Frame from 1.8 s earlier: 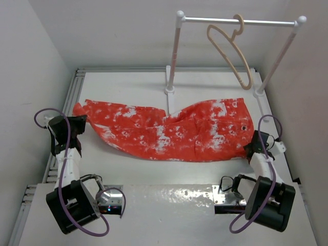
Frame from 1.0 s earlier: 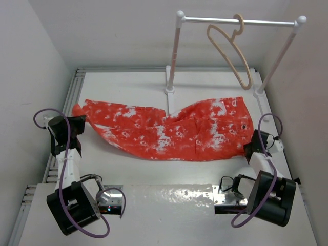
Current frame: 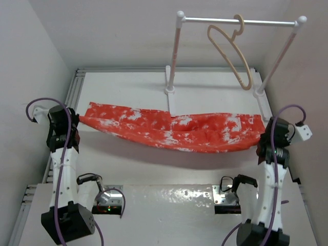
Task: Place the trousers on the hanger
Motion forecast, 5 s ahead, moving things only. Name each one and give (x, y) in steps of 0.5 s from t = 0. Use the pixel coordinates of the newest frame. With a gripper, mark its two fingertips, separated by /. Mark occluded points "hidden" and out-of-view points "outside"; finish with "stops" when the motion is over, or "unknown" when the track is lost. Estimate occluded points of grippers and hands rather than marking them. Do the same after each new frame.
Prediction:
red and white trousers: (178, 130) (177, 131) (176, 130) (177, 124) (177, 122) (177, 122) (177, 122) (177, 122) (177, 122) (177, 122) (177, 118)
robot's left gripper: (71, 118)/(71, 116) (73, 125)/(74, 123) (79, 125)/(79, 124) (81, 109)/(82, 108) (79, 103)/(86, 94) (84, 124)/(85, 121) (86, 128)/(89, 121) (87, 122)/(88, 119) (86, 118)/(87, 116) (87, 116)/(87, 115) (85, 113)/(85, 112)
robot's right gripper: (272, 137)/(273, 138) (268, 134)/(268, 135) (260, 125)/(261, 126) (259, 110)/(259, 110) (254, 98)/(262, 109) (231, 111)/(231, 111) (217, 124)/(217, 124) (227, 134)/(232, 139) (245, 140)/(248, 151) (252, 127)/(253, 139) (254, 131)/(254, 132)

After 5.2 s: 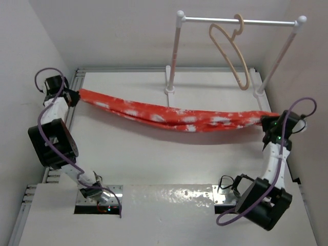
red and white trousers: (177, 116) (168, 102) (168, 106) (173, 113) (174, 136) (174, 138) (174, 137) (178, 134) (187, 132) (175, 136) (168, 139)
beige plastic hanger: (231, 52) (231, 52) (231, 54) (225, 54) (222, 52) (223, 50) (222, 49) (221, 53) (221, 51) (217, 48) (226, 51)
robot's left gripper: (77, 99)/(78, 98) (56, 80)/(56, 79) (70, 92)/(70, 91) (72, 119)/(72, 117) (71, 137)/(72, 135) (68, 100)/(72, 93) (146, 127)/(147, 126) (158, 146)/(159, 146) (180, 155)/(181, 155) (179, 155)/(180, 155) (162, 131)/(163, 131)
robot's right gripper: (264, 117)/(264, 118) (276, 106)/(276, 108) (266, 98)/(266, 99) (250, 138)/(250, 139) (254, 151)/(254, 153) (257, 144)/(258, 161) (253, 146)/(253, 147) (253, 109)/(253, 110) (247, 94)/(248, 95) (201, 107)/(202, 107) (183, 107)/(184, 107)

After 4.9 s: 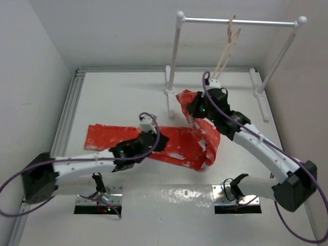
red and white trousers: (169, 139) (160, 136) (145, 134) (130, 138) (118, 143) (117, 143) (117, 143) (117, 143) (118, 143) (128, 138) (130, 137)
robot's left gripper: (167, 138)/(168, 138) (121, 117)/(122, 117) (100, 123)/(101, 123) (93, 124)/(94, 124) (89, 126)/(90, 125) (111, 121)/(113, 121) (134, 136)/(136, 136) (119, 146)/(122, 144) (120, 146)/(124, 143) (125, 131)/(129, 128) (140, 126)/(142, 126)
robot's right gripper: (187, 107)/(189, 107) (153, 99)/(154, 99) (118, 97)/(120, 97) (101, 132)/(102, 131) (83, 152)/(93, 143) (142, 116)/(143, 116) (168, 147)/(168, 147) (157, 128)/(168, 128) (165, 130)/(165, 130) (175, 130)/(179, 131) (185, 105)/(186, 105)

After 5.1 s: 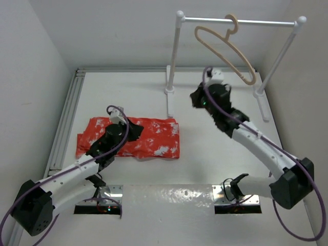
beige plastic hanger: (227, 51) (226, 51) (233, 52) (246, 54) (244, 54) (247, 55) (243, 48) (233, 74) (216, 104) (213, 117) (212, 118)
robot's left gripper: (142, 127)/(143, 127) (151, 133)/(152, 133) (153, 135)/(154, 135) (153, 136)/(154, 136) (153, 135)/(154, 135) (154, 135)/(155, 135) (154, 132)/(156, 133) (162, 119)/(166, 119) (189, 98)/(200, 100) (188, 101)/(200, 103) (198, 103)/(203, 103)
robot's right gripper: (192, 94)/(193, 94) (226, 45)/(246, 48) (230, 58)/(244, 59) (231, 71)/(238, 72) (234, 64)/(240, 65) (233, 64)/(239, 65) (231, 52)/(236, 54) (223, 78)/(228, 79) (202, 115)/(207, 116) (202, 127)/(207, 127) (201, 127)/(206, 127)

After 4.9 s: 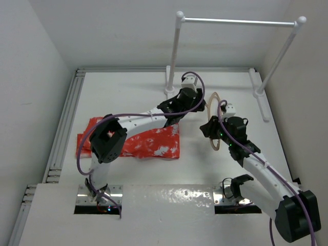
red and white trousers: (130, 137) (130, 137) (130, 137) (130, 137) (130, 137) (130, 137) (130, 137) (133, 137) (146, 136) (153, 136) (155, 137)
beige plastic hanger: (213, 117) (209, 120) (202, 124) (190, 130) (184, 136) (181, 135) (179, 135) (173, 134) (163, 137) (152, 140) (148, 141)
robot's left gripper: (196, 101)/(205, 102) (195, 106)/(196, 106) (190, 111)/(192, 111) (180, 117)/(181, 117) (168, 127)/(170, 127) (165, 127)/(167, 127) (164, 128)/(166, 127) (159, 127)/(161, 126) (147, 131)/(148, 130) (138, 133)/(140, 133) (134, 134)/(136, 133)
robot's right gripper: (201, 127)/(206, 126) (200, 132)/(205, 132) (198, 136)/(204, 136) (196, 136)/(202, 136) (189, 142)/(189, 142) (178, 142)/(184, 142) (175, 140)/(179, 141) (178, 139)/(178, 139) (192, 134)/(192, 134) (200, 136)/(201, 136) (203, 139)/(204, 139)

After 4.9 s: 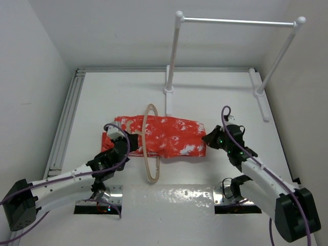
red and white trousers: (155, 136) (155, 137) (156, 132) (160, 128) (162, 125) (164, 123) (205, 106) (227, 89) (223, 84) (229, 84) (236, 83)
beige plastic hanger: (148, 141) (150, 138) (153, 130) (157, 120) (159, 116) (164, 113) (205, 85) (229, 60) (236, 56) (242, 55) (246, 54)
robot's left gripper: (134, 134)/(136, 133) (139, 131)/(141, 130) (146, 120)/(148, 120) (149, 110)/(151, 109) (152, 105)/(154, 105) (149, 84)/(161, 84) (142, 94)/(154, 94) (144, 114)/(156, 115) (144, 121)/(155, 121) (145, 123)/(156, 123) (145, 123)/(156, 124)
robot's right gripper: (203, 137)/(204, 137) (199, 137)/(206, 140) (167, 141)/(169, 140) (146, 141)/(155, 138) (146, 132)/(148, 132) (151, 126)/(153, 126) (187, 95)/(188, 96) (215, 59)/(215, 61) (225, 53)/(225, 56) (236, 49)/(235, 51) (236, 52)/(235, 61)

